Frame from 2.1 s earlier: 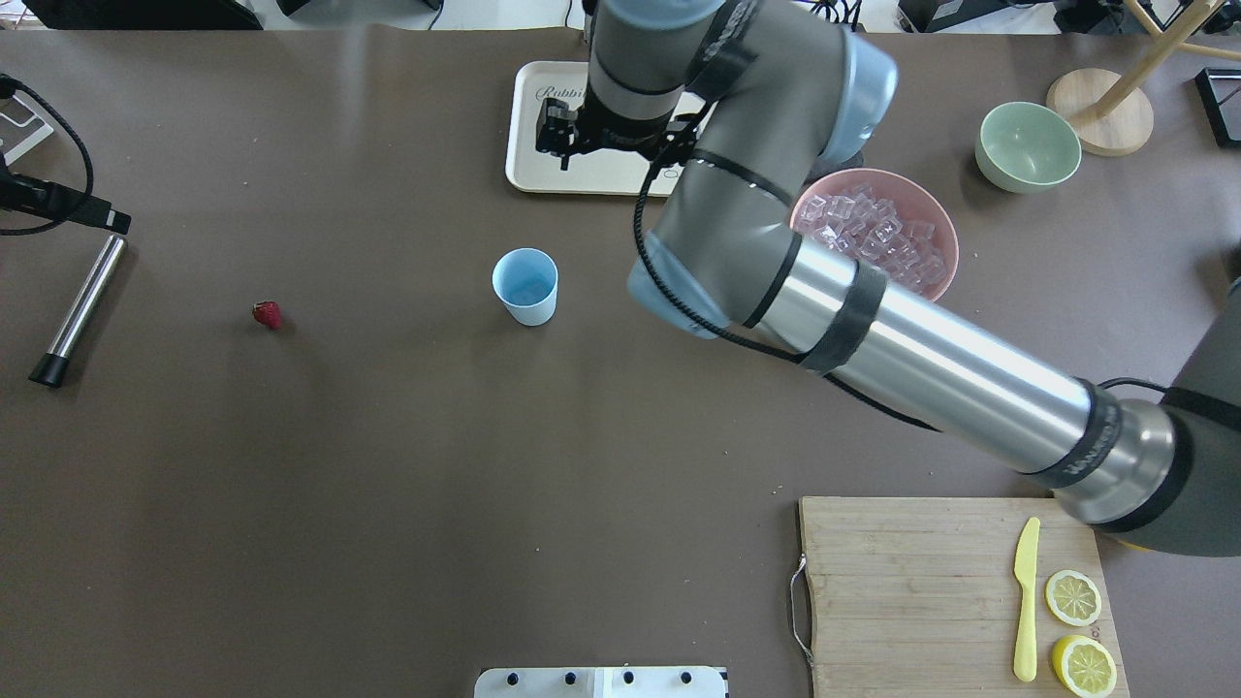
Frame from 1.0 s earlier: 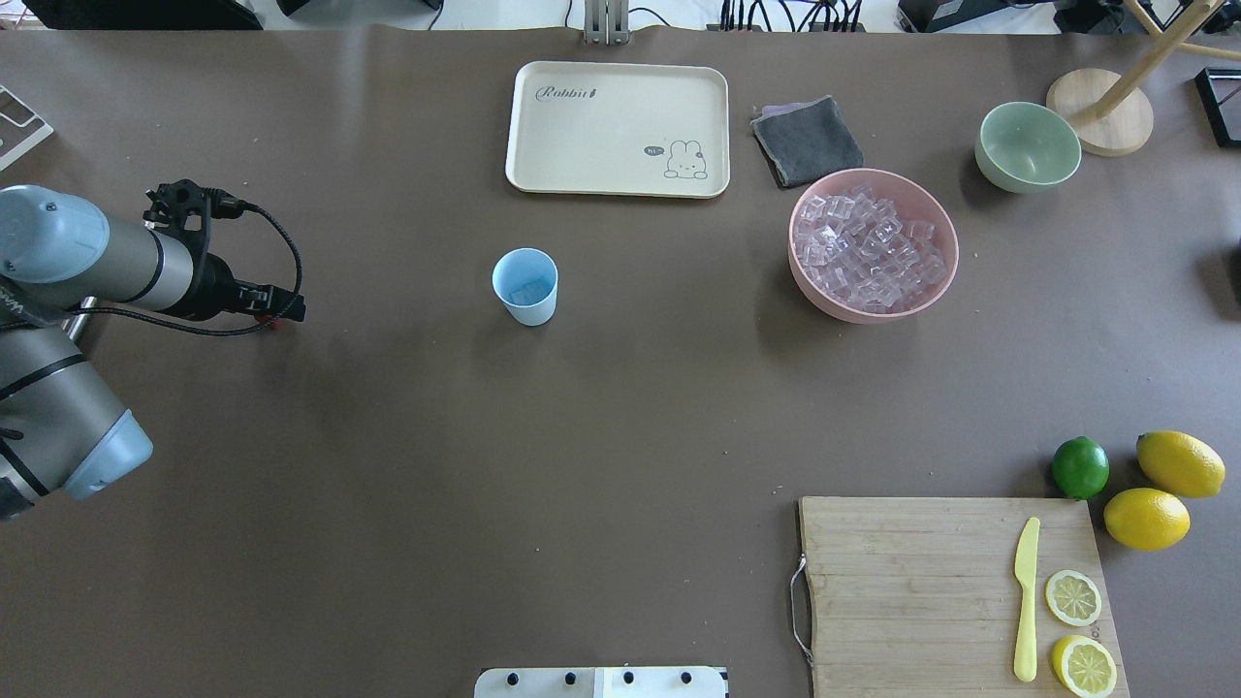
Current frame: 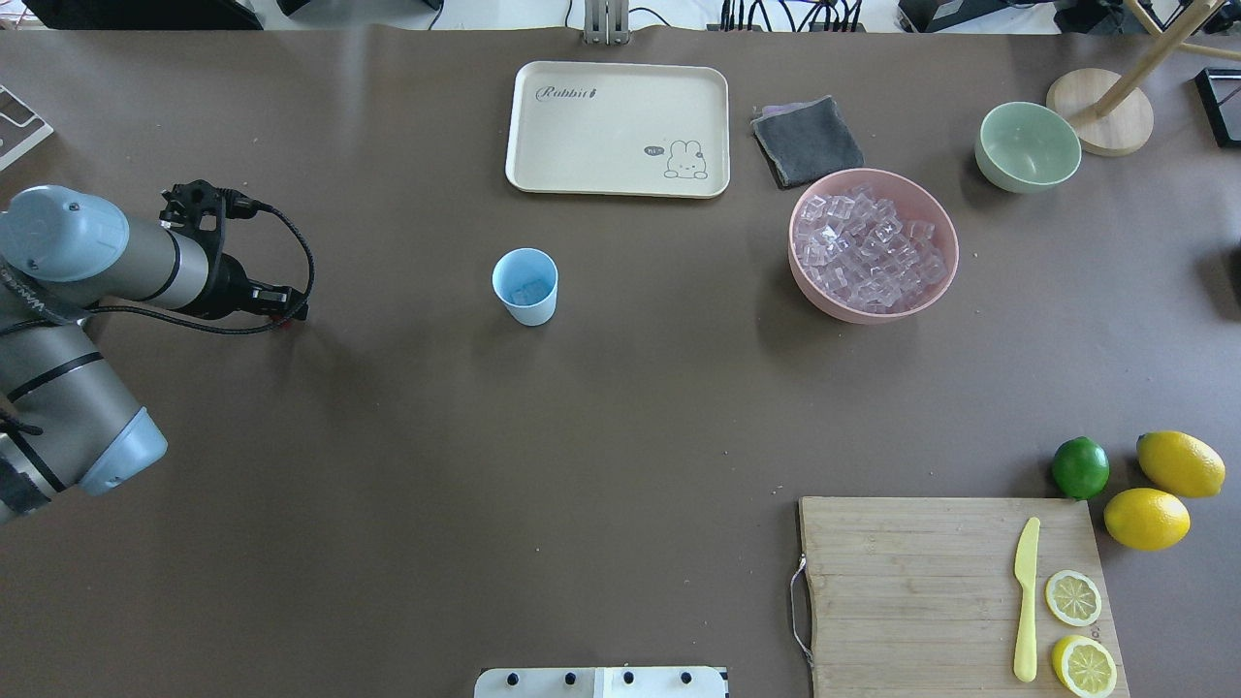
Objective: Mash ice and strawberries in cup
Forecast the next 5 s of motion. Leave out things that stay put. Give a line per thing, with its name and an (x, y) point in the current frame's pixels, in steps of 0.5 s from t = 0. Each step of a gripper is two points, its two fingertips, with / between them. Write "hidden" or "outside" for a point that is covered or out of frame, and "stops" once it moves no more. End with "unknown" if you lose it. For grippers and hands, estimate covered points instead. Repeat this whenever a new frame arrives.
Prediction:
red strawberry: (272, 312) hidden hidden hidden hidden (518, 255) (527, 264) (532, 275) (536, 289) stops
robot's left gripper: (267, 308)/(307, 314) (266, 311)/(301, 316) (277, 304)/(299, 307) (348, 250)/(370, 253) (449, 225)/(473, 226) (512, 248)/(537, 249) (519, 256)/(543, 257) (521, 265)/(548, 266) (480, 255)/(547, 254) (293, 216)/(359, 202) (92, 210)/(163, 199)

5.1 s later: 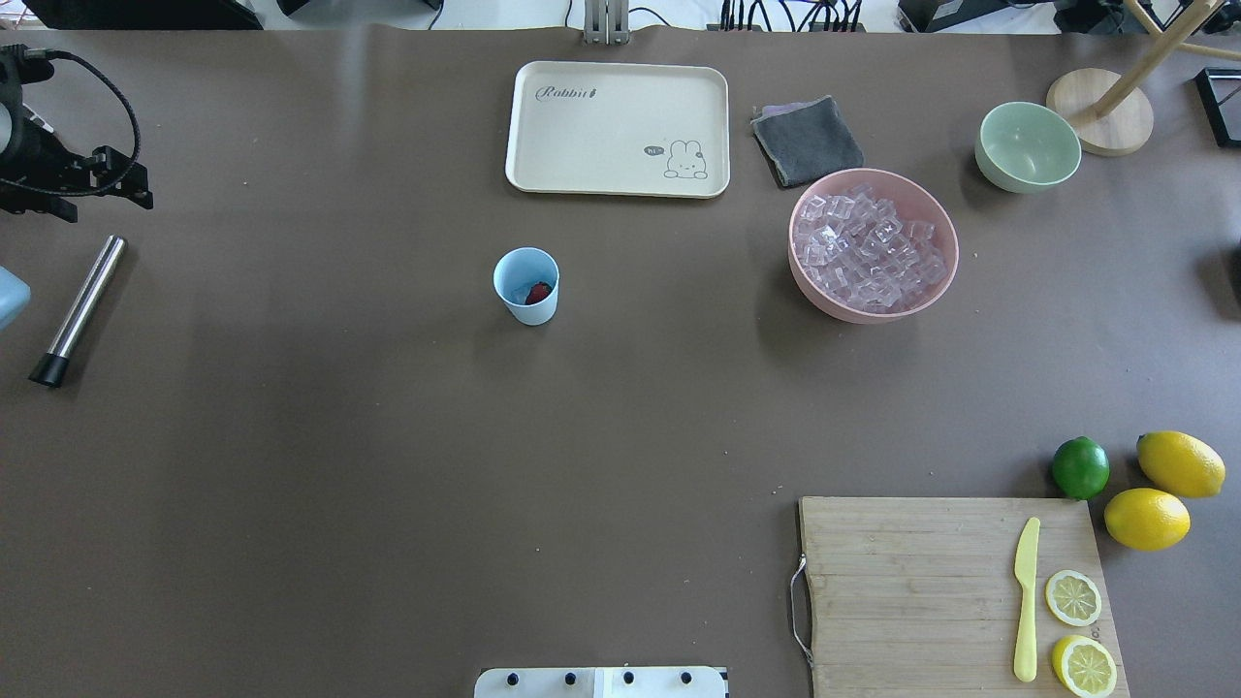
steel muddler with black tip: (80, 310) (80, 310) (80, 310) (80, 310) (79, 313) (85, 280) (112, 185) (189, 90) (351, 101) (454, 141) (470, 168)
robot's left gripper: (81, 216)/(151, 205) (52, 255)/(117, 251) (64, 273)/(120, 275) (73, 284)/(124, 289) (93, 292)/(112, 294) (88, 275)/(107, 278) (114, 162)/(133, 163) (151, 27)/(172, 22) (345, 46)/(366, 40) (462, 134)/(484, 129) (466, 162)/(487, 158)

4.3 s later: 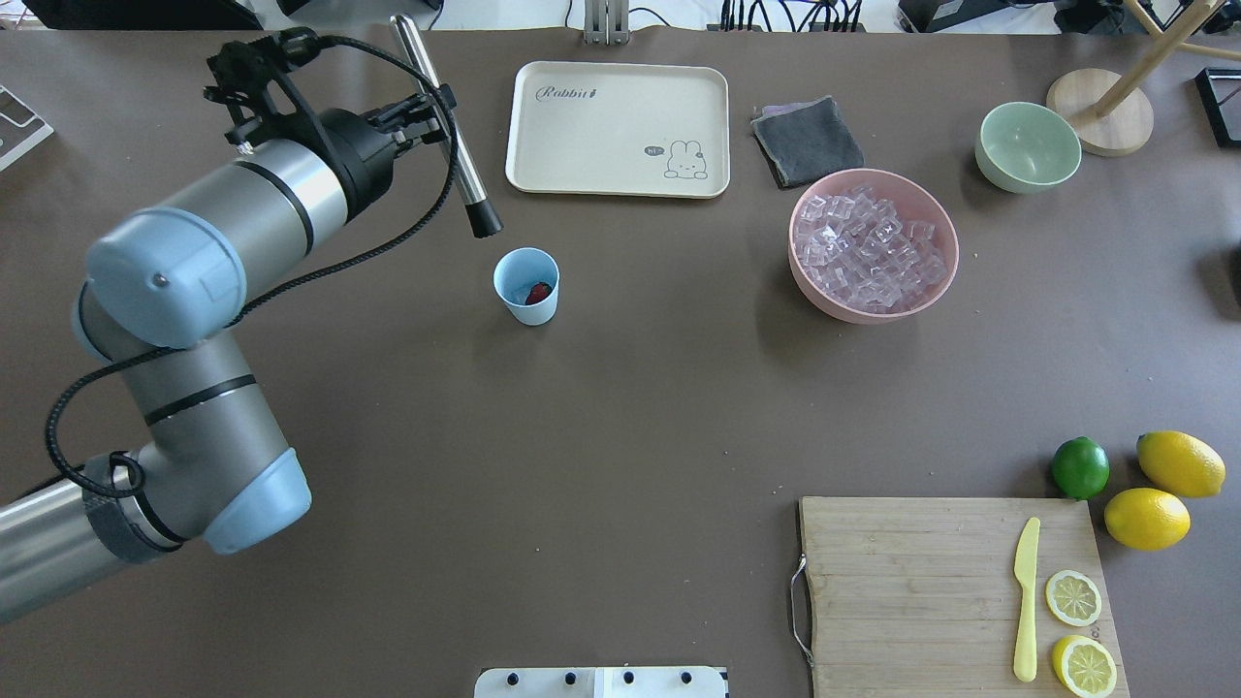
steel muddler with black tip: (446, 128) (462, 155) (478, 182) (494, 209) (492, 189) (494, 190) (475, 184) (426, 125) (276, 130) (100, 247) (51, 310)
robot's left gripper: (427, 99)/(449, 94) (465, 151)/(486, 147) (471, 179)/(491, 176) (477, 183)/(497, 180) (466, 123)/(486, 119) (483, 168)/(502, 164) (485, 195)/(505, 193) (459, 120)/(479, 116) (262, 96)/(279, 89) (70, 231)/(88, 228) (53, 301)/(71, 301)

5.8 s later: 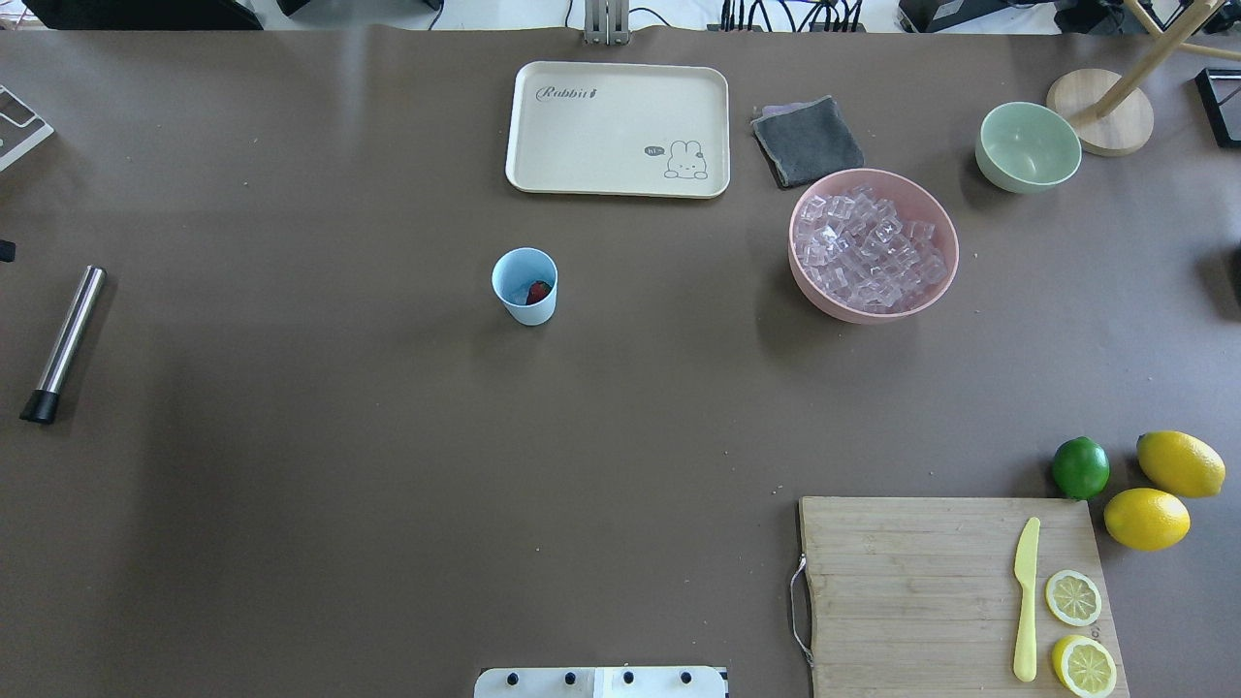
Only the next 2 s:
robot's left gripper: outside/(11, 253) outside outside outside outside

